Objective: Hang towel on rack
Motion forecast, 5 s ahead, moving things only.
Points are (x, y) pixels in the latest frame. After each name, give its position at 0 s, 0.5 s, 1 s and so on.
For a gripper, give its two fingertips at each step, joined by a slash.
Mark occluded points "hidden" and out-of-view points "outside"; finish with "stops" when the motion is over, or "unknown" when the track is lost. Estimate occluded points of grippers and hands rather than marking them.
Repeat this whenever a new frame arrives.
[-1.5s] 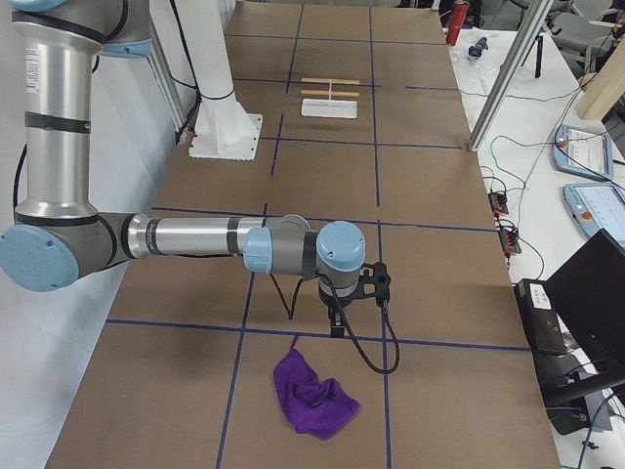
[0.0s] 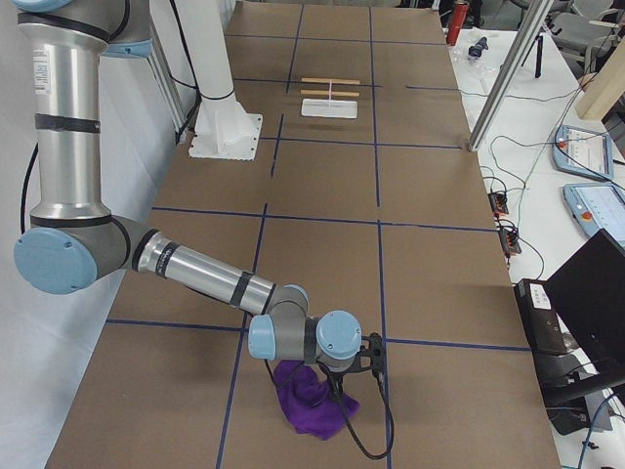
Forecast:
purple towel: (311, 397) (312, 398) (313, 399) (322, 391) (338, 374) (355, 357) (379, 286) (403, 215) (427, 144) (401, 121) (374, 99)
robot's left gripper: outside outside outside outside outside outside outside outside outside outside (386, 27)/(393, 19)
robot's right gripper: (332, 353)/(334, 390) (317, 376)/(318, 413) (309, 380)/(310, 417) (308, 382)/(309, 411) (316, 384)/(316, 387) (354, 350)/(354, 352) (417, 279)/(418, 281) (441, 191)/(441, 192) (419, 133)/(420, 135) (391, 95)/(391, 96) (369, 83)/(369, 84)

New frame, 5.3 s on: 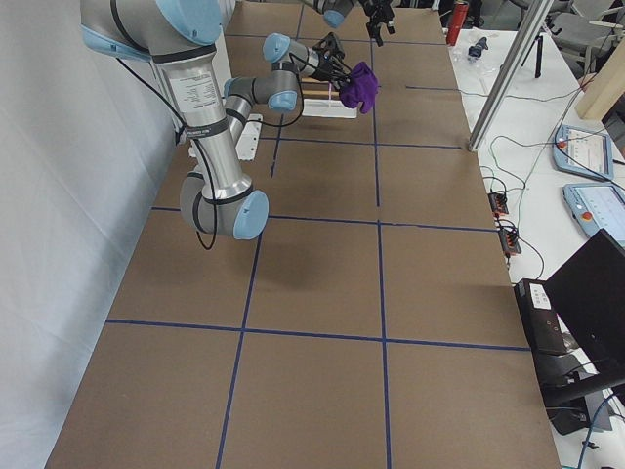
purple towel: (359, 88) (356, 85) (352, 82) (348, 79) (348, 79) (348, 79) (347, 79) (347, 79) (347, 85) (348, 97) (346, 96)
robot's left gripper: (382, 46)/(392, 35) (375, 61)/(386, 50) (369, 70)/(380, 60) (363, 75)/(374, 66) (360, 78)/(371, 68) (357, 79)/(367, 70) (359, 80)/(363, 76) (360, 77)/(360, 77) (359, 77)/(360, 77) (359, 76)/(359, 75) (358, 69)/(358, 69)
robot's right gripper: (352, 81)/(353, 82) (338, 79)/(338, 80) (338, 75)/(339, 76) (340, 74)/(340, 74) (340, 73)/(341, 74) (341, 73)/(341, 74) (341, 73)/(342, 74) (341, 72)/(342, 73) (339, 67)/(344, 76) (333, 68)/(343, 85) (329, 94)/(341, 110)

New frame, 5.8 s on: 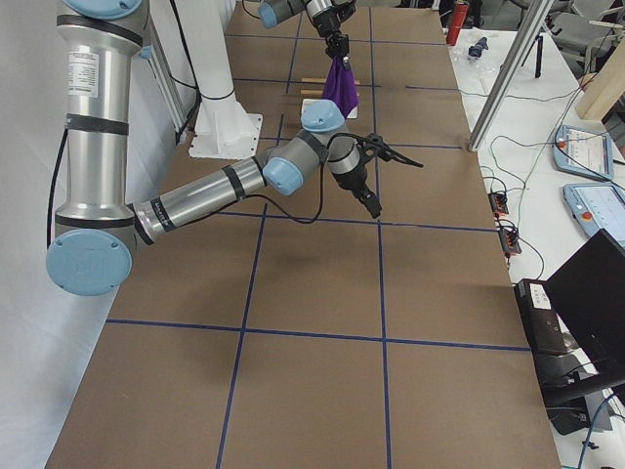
purple towel: (340, 92) (335, 88) (330, 83) (328, 81) (330, 82) (331, 82) (332, 82) (333, 82) (333, 82) (333, 88) (333, 92)
robot's left gripper: (349, 71)/(349, 71) (343, 72)/(343, 72) (338, 53)/(338, 53) (342, 47)/(342, 47) (343, 50)/(344, 51) (340, 47)/(346, 57) (340, 45)/(347, 59) (340, 49)/(346, 63) (340, 48)/(346, 63) (333, 52)/(336, 67) (328, 55)/(330, 70)
robot's right gripper: (359, 194)/(376, 213) (353, 247)/(372, 270) (346, 255)/(362, 281) (345, 256)/(361, 282) (344, 260)/(359, 286) (341, 267)/(353, 296) (344, 271)/(350, 301) stops

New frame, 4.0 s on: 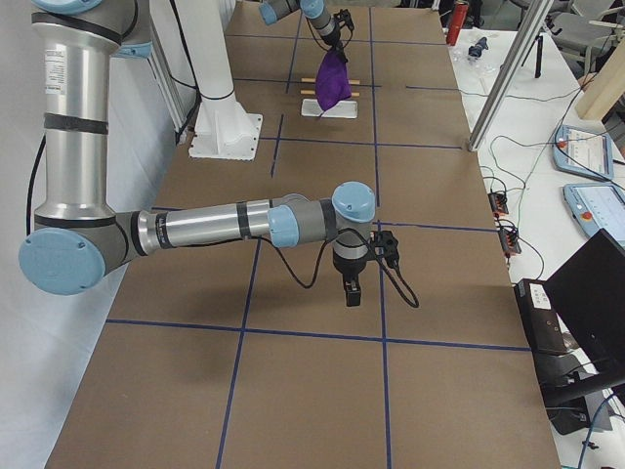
robot's left gripper: (340, 48)/(345, 63) (333, 52)/(336, 67) (328, 55)/(330, 70) (341, 39)/(342, 53) (364, 13)/(362, 27) outside outside outside outside outside outside/(352, 1)
robot's right gripper: (345, 273)/(351, 303) (345, 273)/(351, 303) (345, 273)/(351, 303) (344, 274)/(350, 304) (341, 275)/(346, 306) (343, 282)/(347, 316) (353, 291)/(356, 326) stops

